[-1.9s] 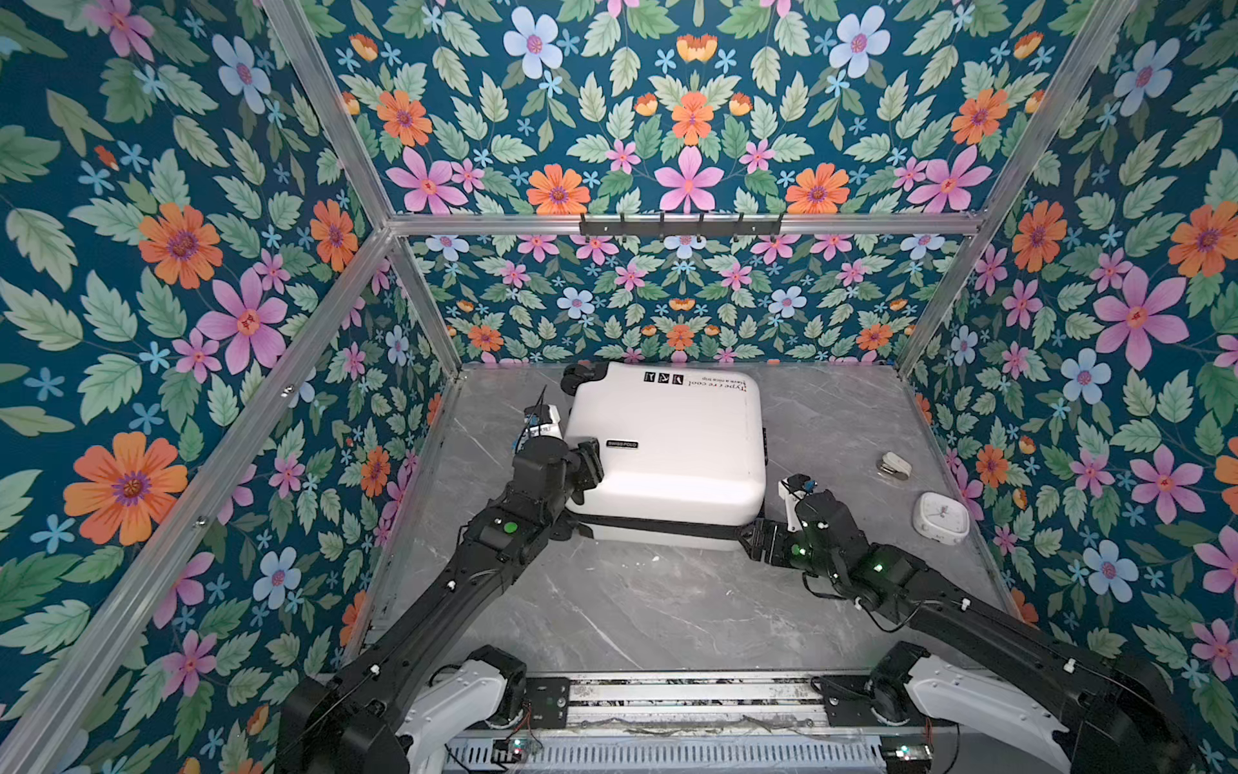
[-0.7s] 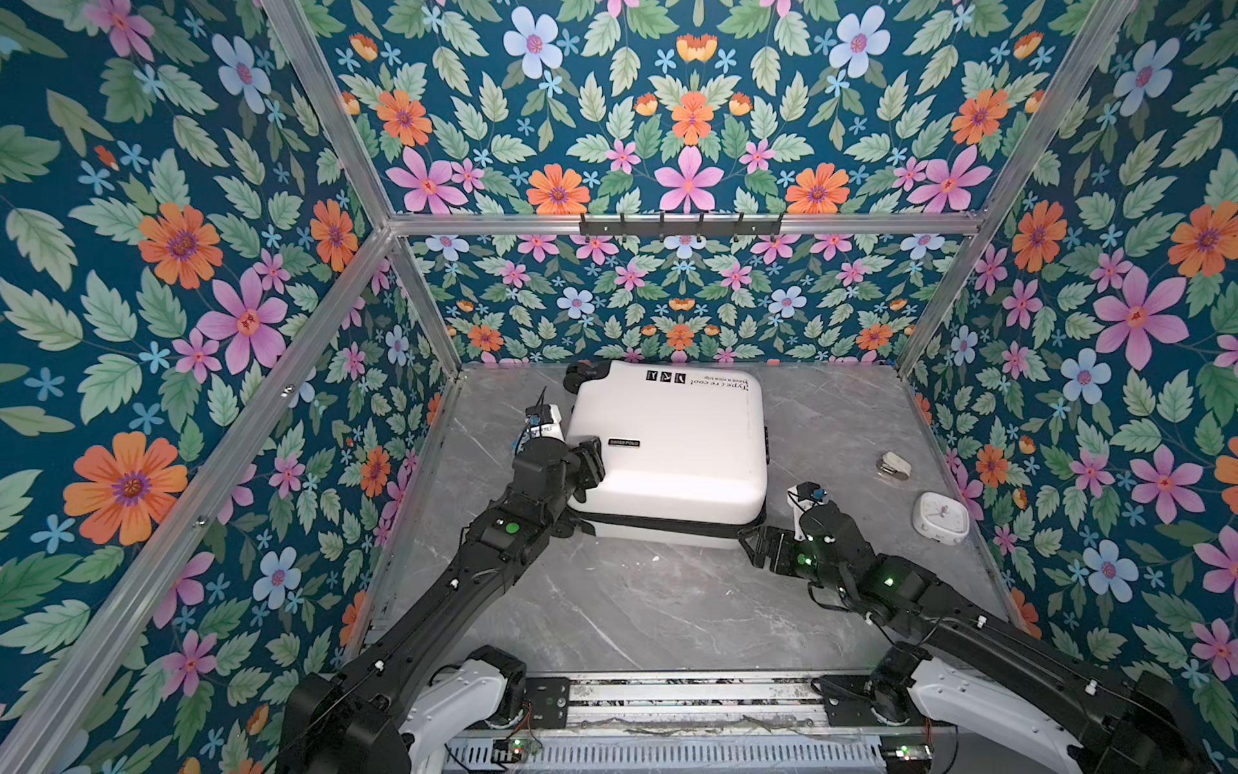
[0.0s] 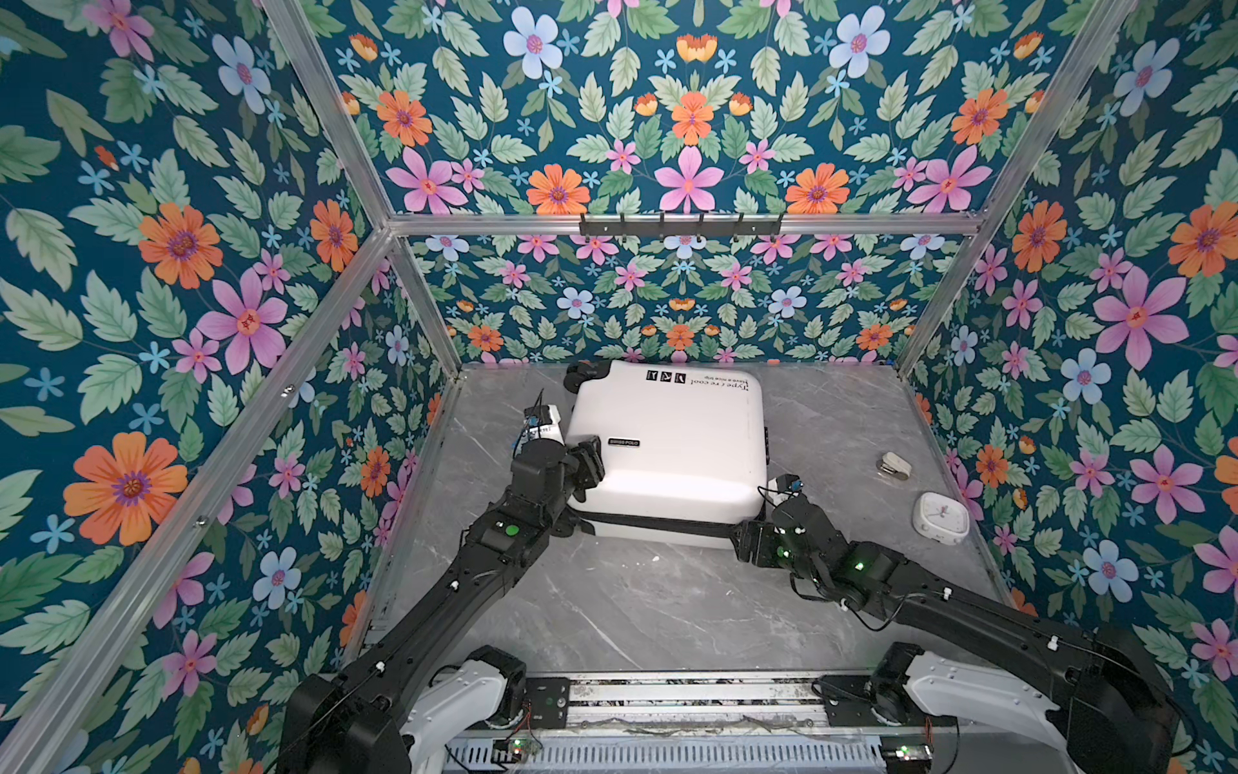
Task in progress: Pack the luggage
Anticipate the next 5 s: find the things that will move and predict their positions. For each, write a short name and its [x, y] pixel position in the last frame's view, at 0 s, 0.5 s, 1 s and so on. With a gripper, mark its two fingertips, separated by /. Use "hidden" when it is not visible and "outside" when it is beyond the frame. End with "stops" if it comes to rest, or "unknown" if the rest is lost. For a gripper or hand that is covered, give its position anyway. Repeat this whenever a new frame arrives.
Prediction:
robot's left gripper: [576, 449]/[605, 443] [579, 449]/[608, 443] [579, 447]/[608, 441] [577, 445]/[606, 439] [574, 435]/[603, 428] [574, 430]/[602, 423] [575, 430]/[603, 424] [545, 438]/[572, 426] [557, 465]/[568, 444] [567, 449]/[571, 430] [567, 447]/[570, 432]
robot's right gripper: [731, 532]/[768, 534] [753, 530]/[781, 535] [774, 541]/[796, 544] [760, 536]/[777, 535] [735, 542]/[752, 539] [732, 535]/[743, 533] [737, 534]/[741, 534] [740, 532]/[740, 532] stops

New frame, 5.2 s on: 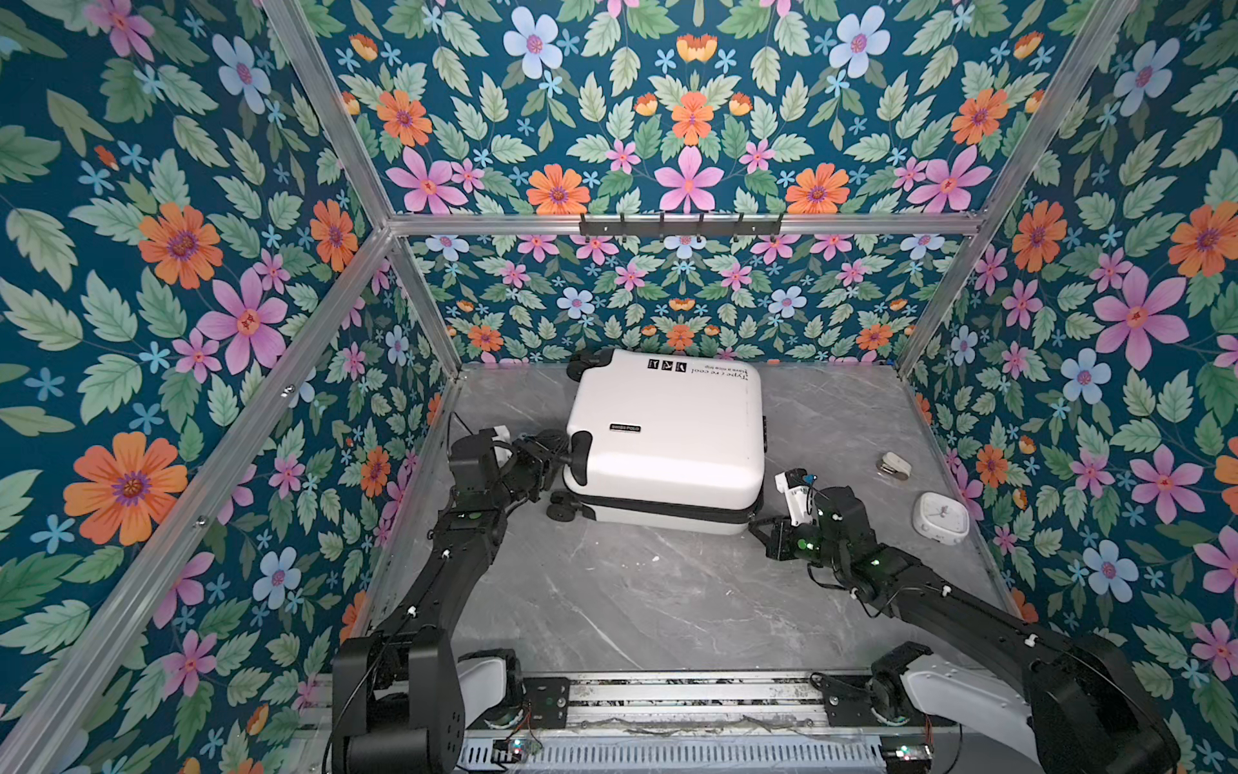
white hard-shell suitcase: [665, 439] [662, 435] [659, 429] [656, 428] [658, 419] [665, 411] [668, 410] [670, 409] [658, 418] [646, 426] [680, 424]
robot's left gripper: [563, 451]/[566, 436] [561, 455]/[563, 440] [563, 455]/[566, 440] [561, 453]/[564, 439] [558, 431]/[562, 416] [568, 400]/[575, 385] [572, 378]/[583, 363] [526, 404]/[551, 383] [559, 455]/[576, 432] [555, 452]/[573, 431] [586, 428]/[605, 412]
robot's right gripper: [752, 526]/[752, 526] [766, 509]/[766, 509] [773, 471]/[774, 471] [772, 438]/[772, 438] [760, 446]/[779, 457] [739, 479]/[756, 490] [739, 494]/[765, 510] [790, 362]/[817, 382] [750, 337]/[770, 352] [731, 407]/[748, 413] [747, 446]/[774, 450]

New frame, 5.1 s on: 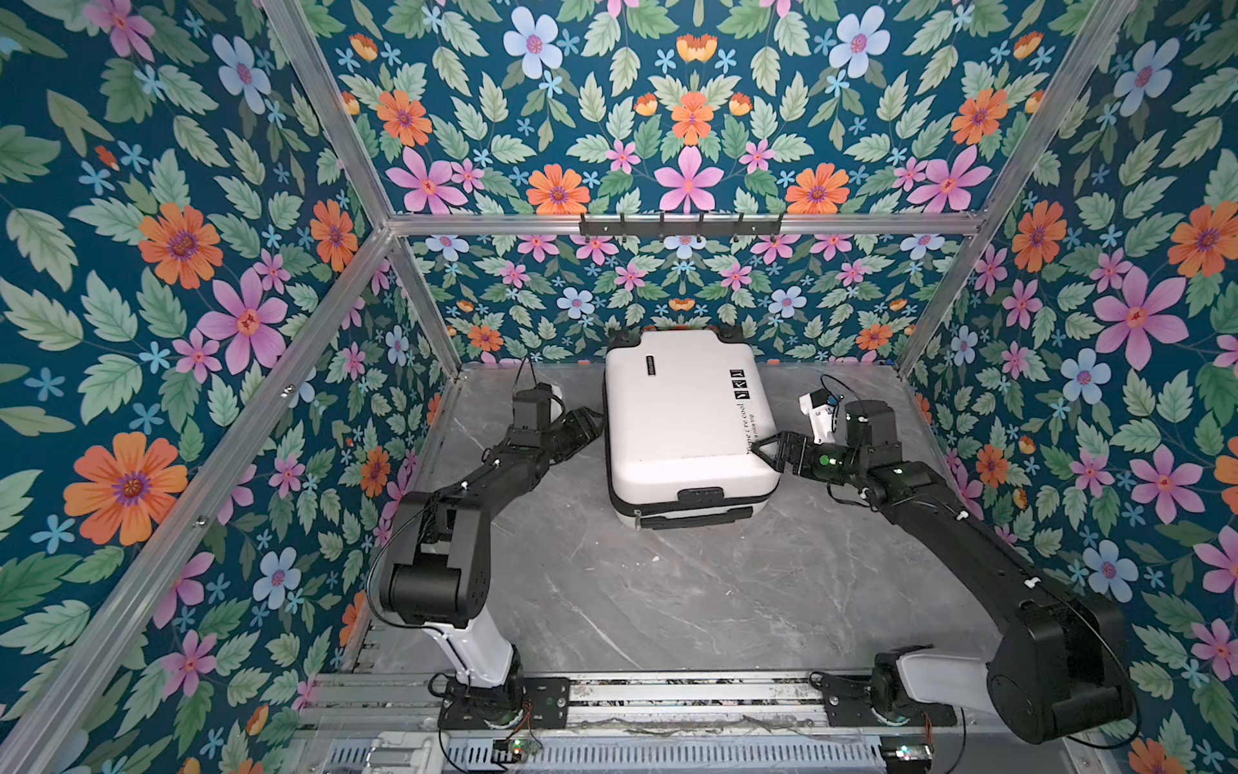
robot's left gripper: [590, 429]/[608, 415] [597, 498]/[619, 494] [626, 524]/[646, 526] [633, 528]/[649, 530] [632, 523]/[646, 524] [642, 518]/[647, 518] [646, 518]/[646, 518] [632, 511]/[632, 511] [633, 511]/[633, 511] [644, 509]/[644, 509] [645, 509]/[645, 509]
robot's right gripper: [754, 446]/[783, 452] [768, 454]/[798, 467] [767, 451]/[796, 463] [766, 455]/[795, 468] [766, 457]/[794, 471] [766, 459]/[794, 473] [766, 460]/[794, 473] [763, 453]/[788, 469] [740, 457]/[761, 472] [766, 494]/[784, 511] [796, 471]/[806, 488]

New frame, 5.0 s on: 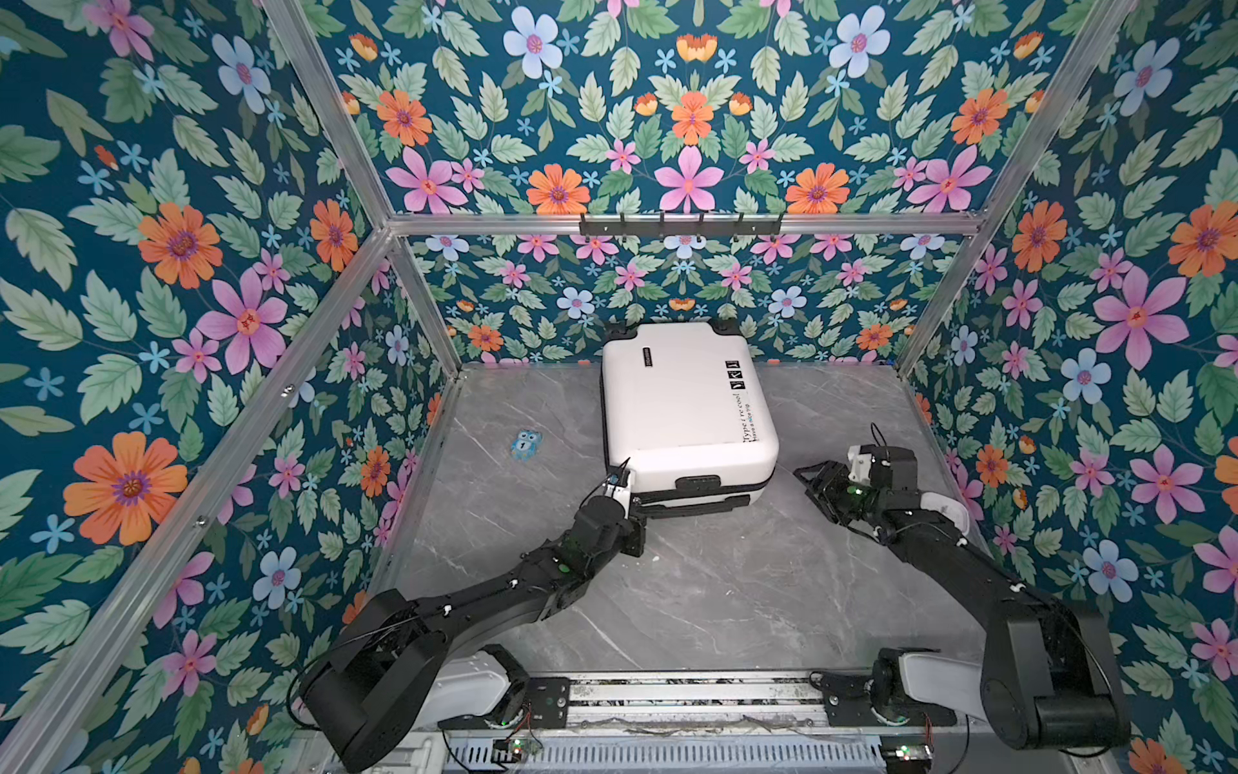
white hard-shell suitcase: [685, 416] [684, 416] [682, 415] [680, 413] [680, 412] [679, 411] [671, 408] [663, 404] [657, 403] [637, 400] [646, 400]
robot's left gripper: [645, 509]/[645, 509] [637, 506]/[637, 506] [637, 507]/[637, 507] [639, 504]/[639, 504] [647, 506]/[647, 506] [647, 506]/[647, 506] [648, 506]/[648, 506] [650, 502]/[650, 502] [652, 499]/[652, 499] [674, 483]/[674, 484] [672, 488]/[672, 488]
robot's right gripper: [796, 471]/[806, 488] [770, 494]/[783, 503] [759, 486]/[774, 506] [748, 490]/[757, 506] [722, 493]/[729, 507] [716, 490]/[718, 498] [715, 482]/[716, 489] [708, 473]/[710, 480] [710, 468]/[711, 473] [723, 435]/[723, 444] [721, 438]/[721, 439]

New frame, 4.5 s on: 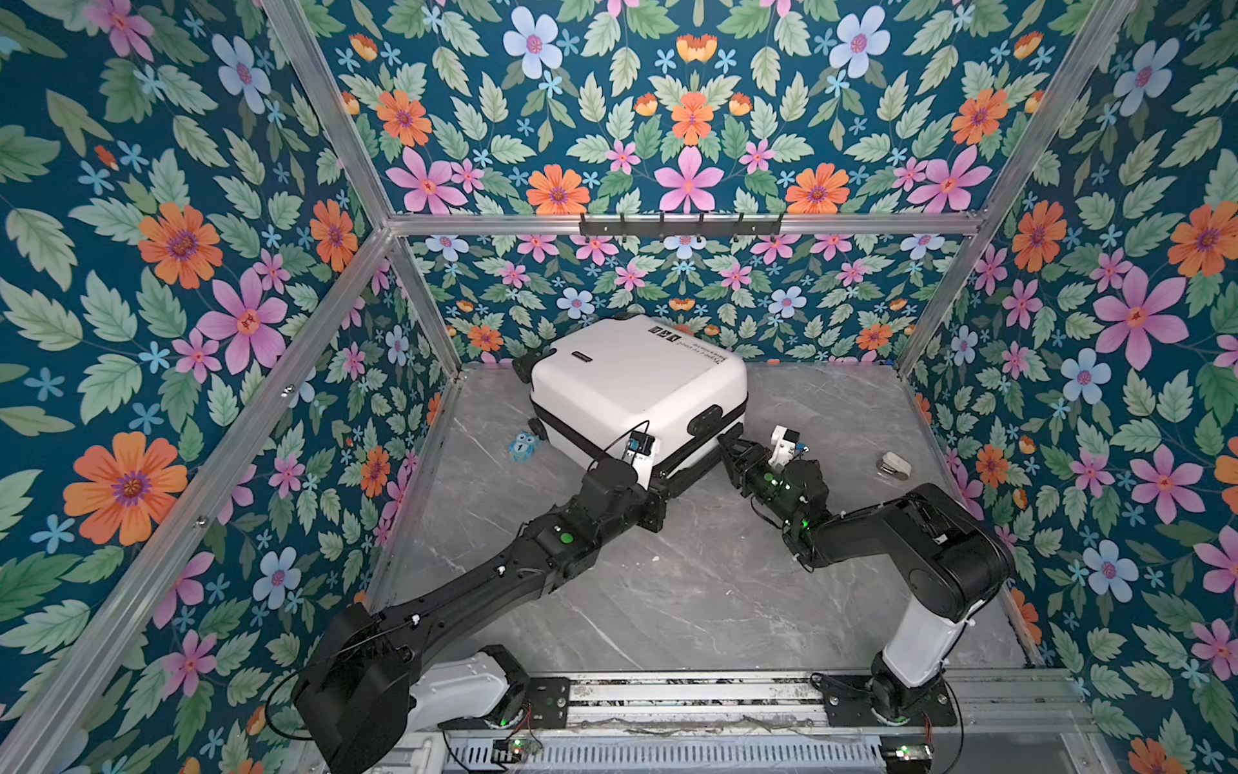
white hard-shell suitcase: [636, 401] [647, 400] [658, 399] [666, 398] [673, 397] [676, 399] [667, 399] [667, 403] [653, 412] [647, 416] [642, 415]
robot's left gripper: [674, 483]/[674, 484] [672, 488]/[673, 488] [700, 473]/[701, 473] [723, 460]/[723, 460] [737, 461]/[737, 461] [711, 456]/[711, 456] [703, 453]/[703, 453] [696, 484]/[696, 484] [666, 507]/[666, 507] [651, 515]/[651, 515] [632, 508]/[632, 508]
robot's right gripper: [722, 434]/[723, 443] [723, 438]/[723, 440] [741, 440]/[743, 444] [744, 435]/[746, 439] [756, 442]/[758, 446] [737, 448]/[740, 452] [693, 462]/[696, 463] [726, 461]/[729, 462] [746, 462]/[782, 467] [743, 422]/[779, 430] [682, 359]/[720, 355]

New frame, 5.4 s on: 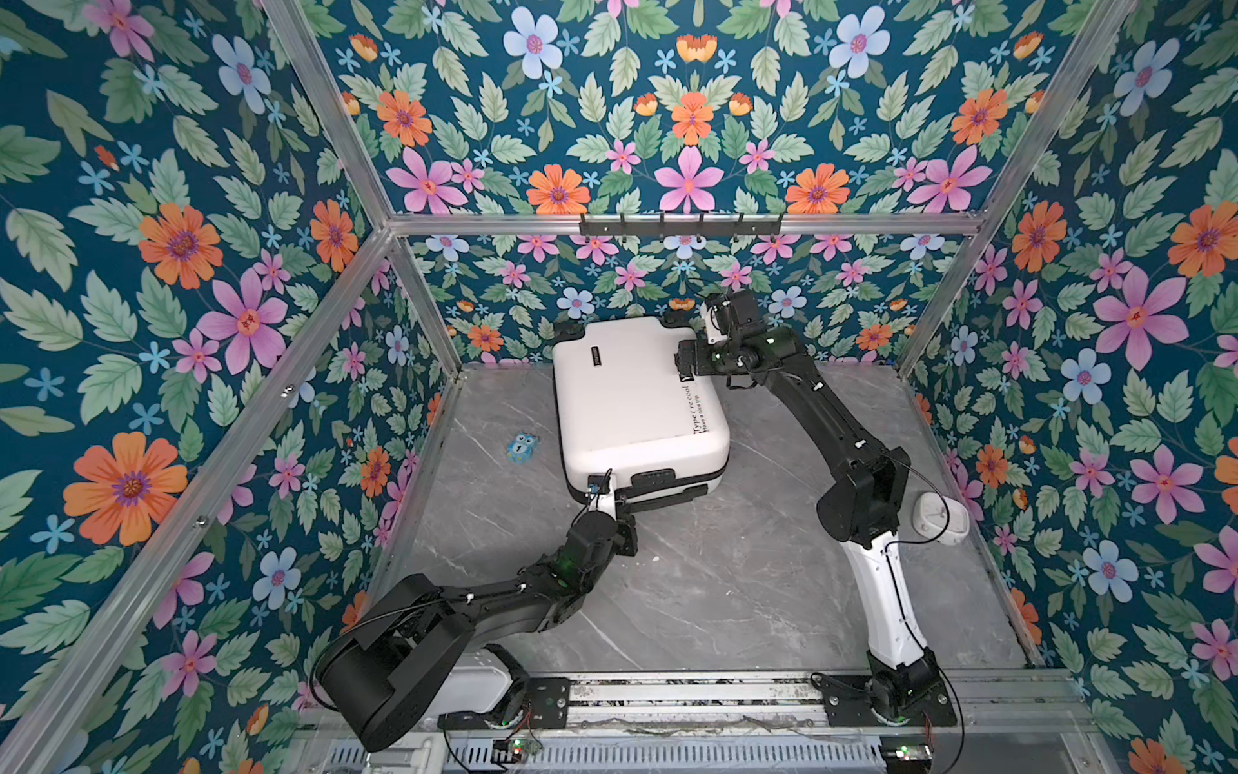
robot's left gripper: [631, 508]/[632, 508] [632, 509]/[632, 509] [628, 515]/[629, 515] [622, 515]/[622, 515] [623, 513]/[623, 513] [665, 516]/[665, 516] [675, 520]/[699, 532] [639, 496]/[688, 511] [534, 423]/[579, 398] [543, 417]/[577, 390] [586, 386]/[618, 367]
robot's right gripper: [679, 359]/[719, 356] [712, 343]/[750, 352] [684, 314]/[715, 326] [669, 323]/[696, 333] [686, 339]/[710, 350] [737, 387]/[764, 401] [748, 397]/[780, 409] [753, 410]/[787, 422] [745, 398]/[781, 406] [742, 447]/[777, 446] [725, 501]/[759, 484]

